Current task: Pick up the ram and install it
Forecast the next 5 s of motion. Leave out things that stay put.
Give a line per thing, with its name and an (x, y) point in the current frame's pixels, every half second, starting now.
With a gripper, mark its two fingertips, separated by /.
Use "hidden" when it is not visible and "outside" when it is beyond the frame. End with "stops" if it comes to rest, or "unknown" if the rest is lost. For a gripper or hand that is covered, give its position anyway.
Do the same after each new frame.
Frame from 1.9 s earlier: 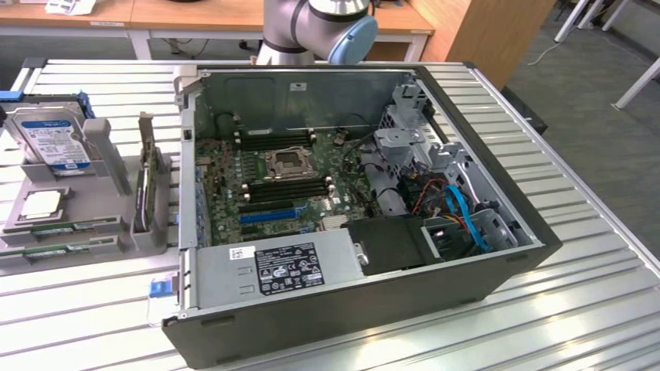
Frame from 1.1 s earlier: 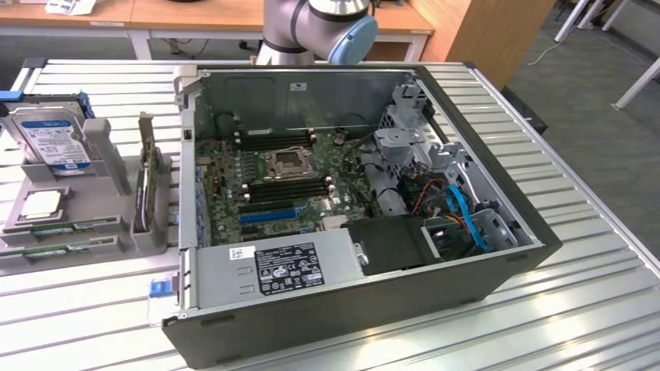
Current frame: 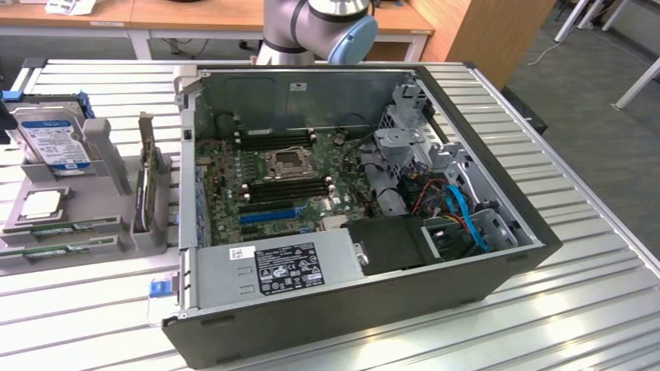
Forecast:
black two-finger gripper: (2, 142)/(10, 128) (5, 148)/(13, 133) (13, 160)/(22, 145) (18, 167)/(26, 153) (20, 171)/(29, 157) (22, 176)/(32, 161) (24, 180)/(34, 164) (27, 183)/(36, 167) (29, 185)/(38, 170) (31, 188)/(40, 173) (34, 190)/(42, 175)

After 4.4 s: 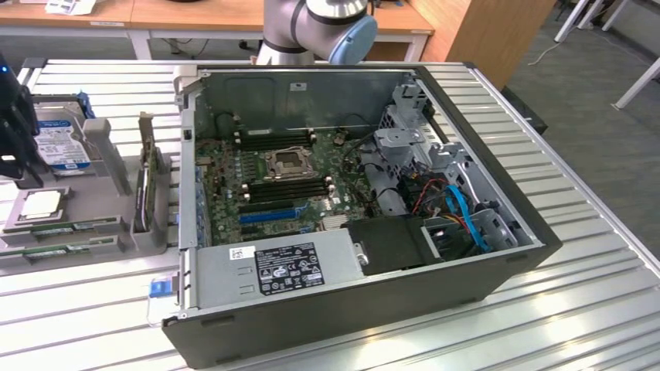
black two-finger gripper: (31, 188)/(39, 172) (33, 190)/(41, 174) (35, 192)/(44, 176) (37, 195)/(45, 179) (38, 197)/(47, 182) (40, 200)/(48, 184) (41, 202)/(49, 186) (43, 204)/(51, 188) stops

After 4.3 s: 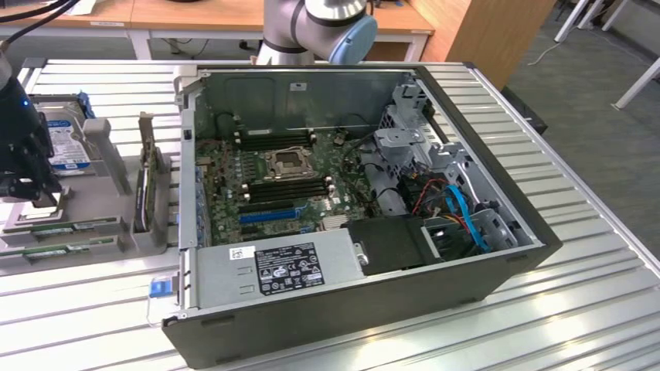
black two-finger gripper: (45, 206)/(53, 191) (45, 207)/(53, 191) (45, 207)/(53, 192) (45, 208)/(54, 193) (45, 211)/(53, 195) (44, 213)/(52, 198) (43, 216)/(52, 200) (43, 218)/(51, 202) (42, 220)/(50, 204) stops

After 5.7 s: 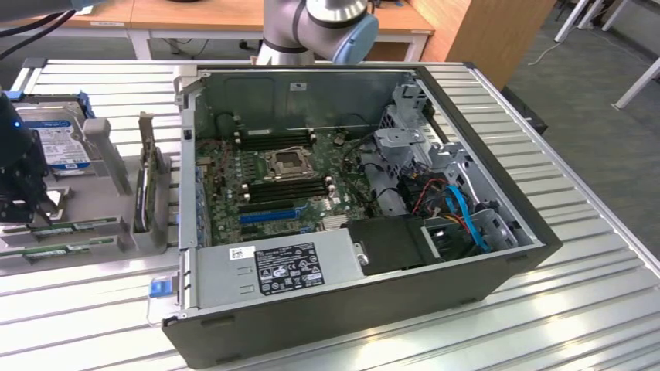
black two-finger gripper: (39, 226)/(47, 209) (39, 227)/(47, 211) (39, 229)/(47, 212) (38, 231)/(46, 214) (38, 231)/(46, 214) (38, 232)/(47, 215) (39, 233)/(48, 217) (41, 235)/(49, 218) (43, 236)/(51, 220) stops

